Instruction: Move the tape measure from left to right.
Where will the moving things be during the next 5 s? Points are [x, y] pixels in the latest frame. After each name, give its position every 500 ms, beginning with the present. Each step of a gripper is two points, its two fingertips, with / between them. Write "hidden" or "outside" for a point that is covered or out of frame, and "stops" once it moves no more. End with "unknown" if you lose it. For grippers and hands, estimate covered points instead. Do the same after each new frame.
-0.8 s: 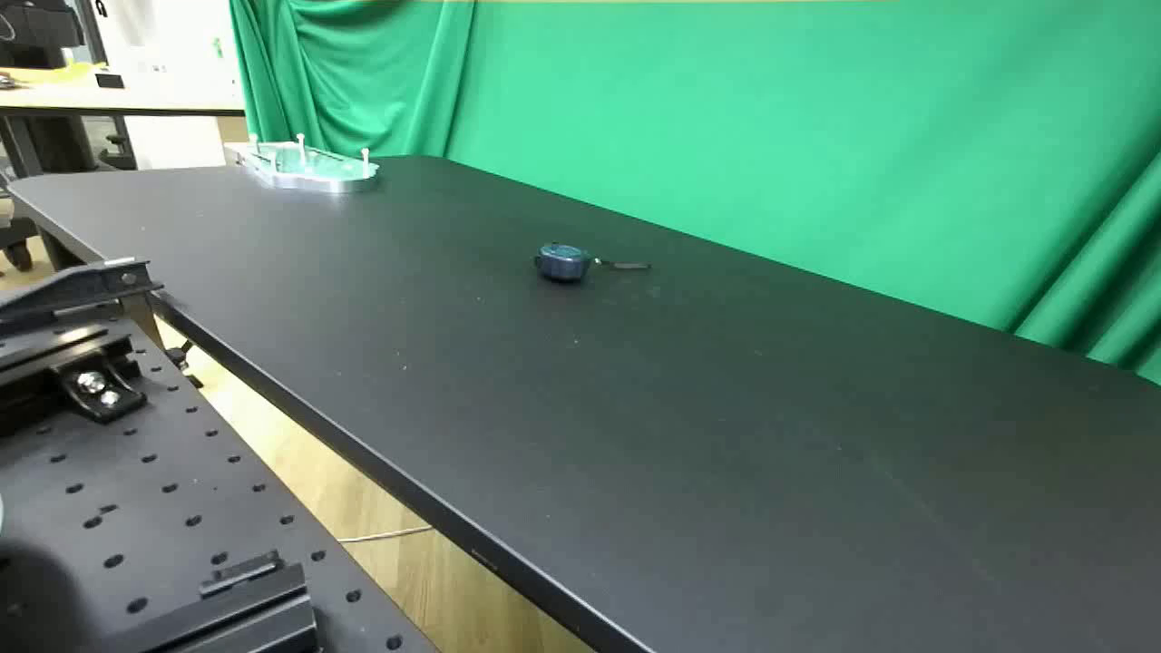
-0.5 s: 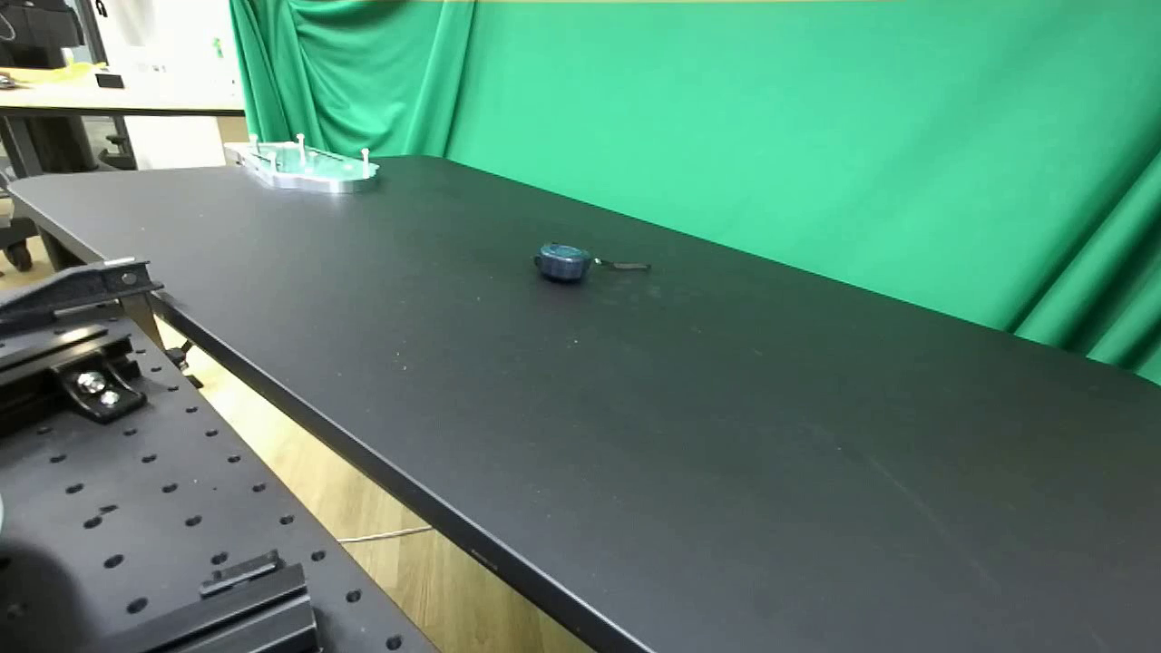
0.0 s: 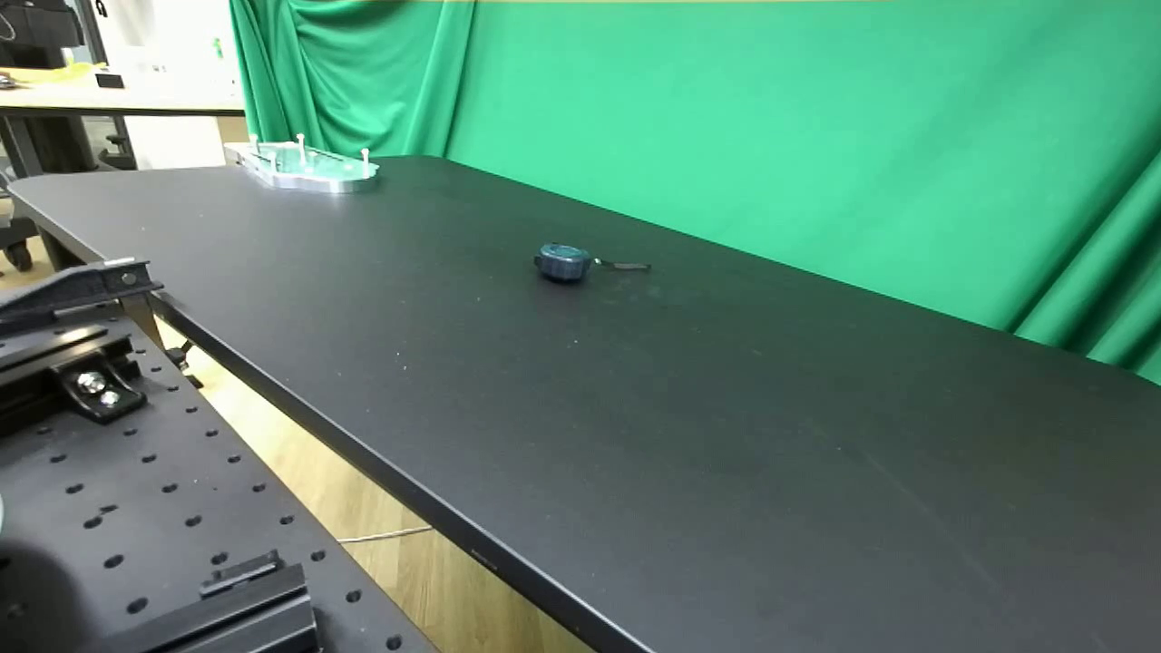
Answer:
gripper: outside outside outside [566, 27]/[539, 34] [593, 76]/[573, 69] [595, 176]/[585, 157] [577, 232]/[572, 211] [576, 245]/[570, 223] [568, 258]/[563, 236] [568, 272]/[565, 250] [569, 275]/[568, 259]

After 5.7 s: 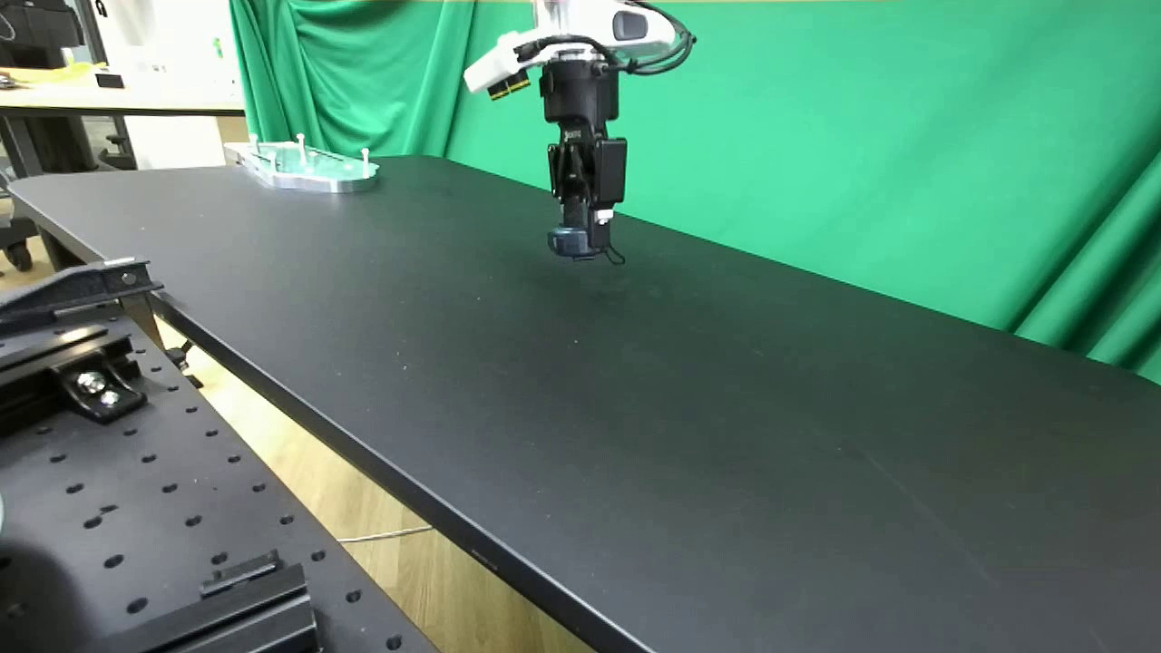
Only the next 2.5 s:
blue tape measure: [577, 241] [575, 257] [571, 287] [578, 308] [586, 325] [588, 325]
gripper: [598, 247]/[574, 239] [605, 259]/[568, 250] [607, 295]/[556, 281] [616, 315]/[559, 298] [622, 333]/[566, 314] [642, 332]/[566, 305]

